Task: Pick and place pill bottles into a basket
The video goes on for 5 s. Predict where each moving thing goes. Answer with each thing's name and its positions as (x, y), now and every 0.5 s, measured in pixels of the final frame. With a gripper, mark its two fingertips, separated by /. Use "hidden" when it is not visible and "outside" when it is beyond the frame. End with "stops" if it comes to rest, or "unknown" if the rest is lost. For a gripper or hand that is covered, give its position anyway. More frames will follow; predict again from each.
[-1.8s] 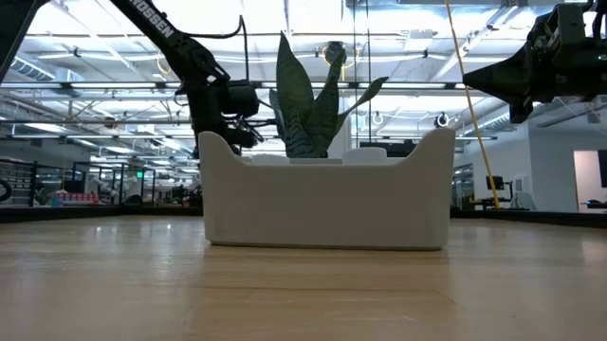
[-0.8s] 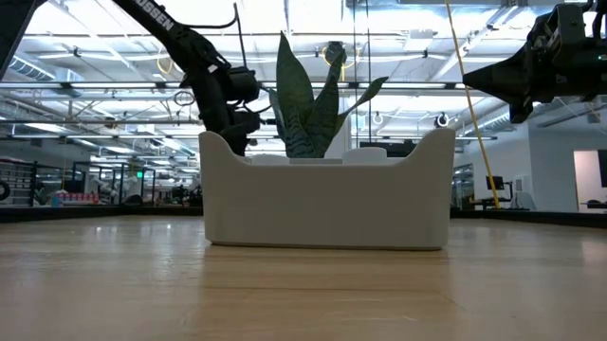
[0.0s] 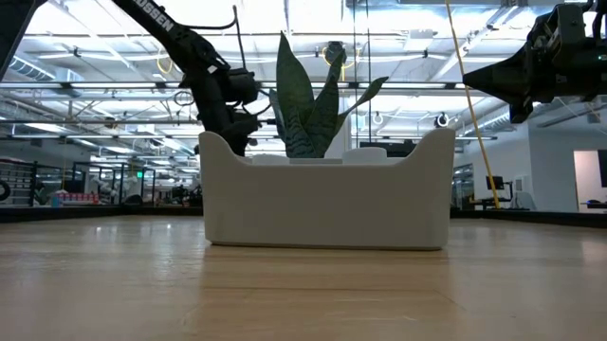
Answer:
robot's left gripper: (233, 180)/(243, 177) (229, 183)/(245, 181) (232, 190)/(254, 189) (235, 214)/(250, 216) (232, 214)/(243, 218) (221, 216)/(233, 218) (237, 197)/(245, 198) (255, 203)/(275, 200) (256, 209)/(273, 208) (249, 218)/(261, 217) (247, 221)/(255, 220)

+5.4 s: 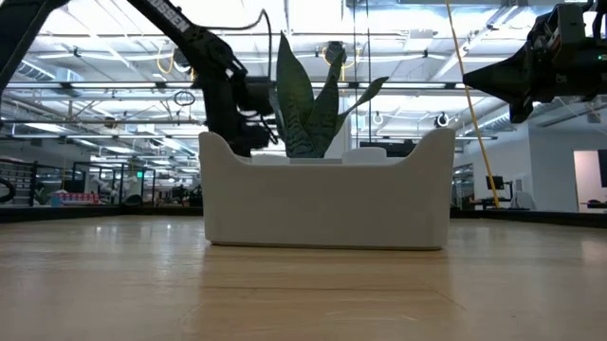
robot's left gripper: (230, 197)/(238, 197) (219, 127)/(227, 120) (231, 38)/(239, 16) outside outside outside outside outside outside outside outside
robot's right gripper: (467, 80)/(467, 81) (467, 80)/(467, 81) (467, 73)/(467, 74) (485, 36)/(484, 36) (462, 15)/(462, 15) outside/(396, 2) outside outside outside outside outside

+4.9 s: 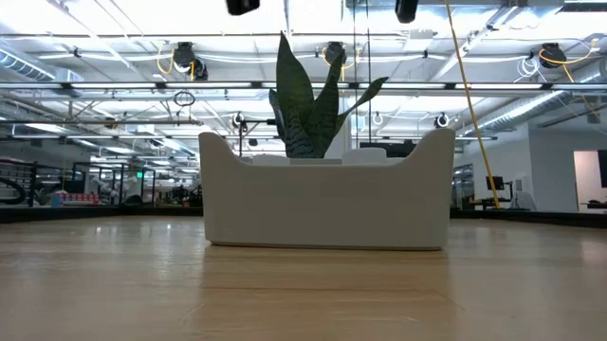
white pill bottle: hidden (337, 0) (332, 40) (326, 97) (323, 132) (320, 160) (317, 188) (318, 194) (313, 188) (314, 197) (314, 201)
robot's left gripper: outside outside outside outside (136, 104)/(134, 101) (159, 71)/(153, 61) (149, 52)/(140, 43) (148, 63)/(140, 54) stops
robot's right gripper: outside outside (342, 2)/(343, 27) (332, 68)/(335, 85) (330, 84)/(334, 100) (334, 110)/(338, 122) (321, 141)/(326, 150) (321, 147)/(326, 156) (316, 140)/(323, 151) (313, 135)/(322, 150) (292, 67)/(300, 94)

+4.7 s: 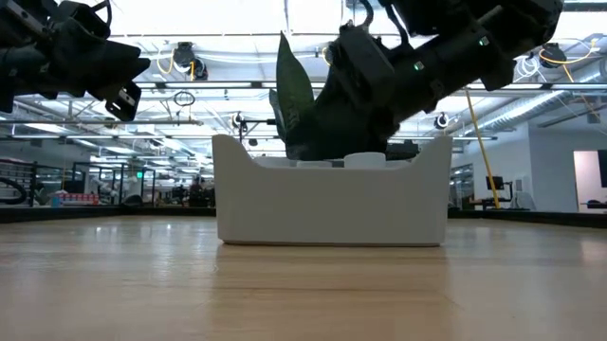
robot's left gripper: (149, 63)/(140, 54) (148, 63)/(140, 54) (148, 63)/(140, 54) (148, 58)/(140, 49) (140, 50)/(130, 39) outside outside outside outside outside outside
robot's right gripper: (307, 123)/(318, 143) (304, 12)/(307, 47) outside/(399, 21) (489, 7)/(463, 38) (505, 55)/(475, 81) (508, 71)/(478, 94) stops

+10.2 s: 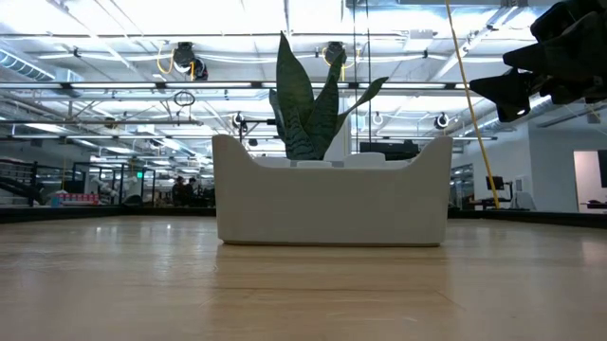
white pill bottle: hidden (40, 133) (107, 169) (142, 189) (138, 193) (129, 194) stops
robot's left gripper: outside (66, 140)/(51, 124) (148, 143)/(160, 129) (155, 183)/(168, 174) (124, 232)/(138, 227) (101, 203)/(111, 180) (60, 163)/(63, 113) (86, 118)/(125, 66) (139, 68)/(176, 15) (145, 87)/(184, 54) (140, 110)/(174, 87)

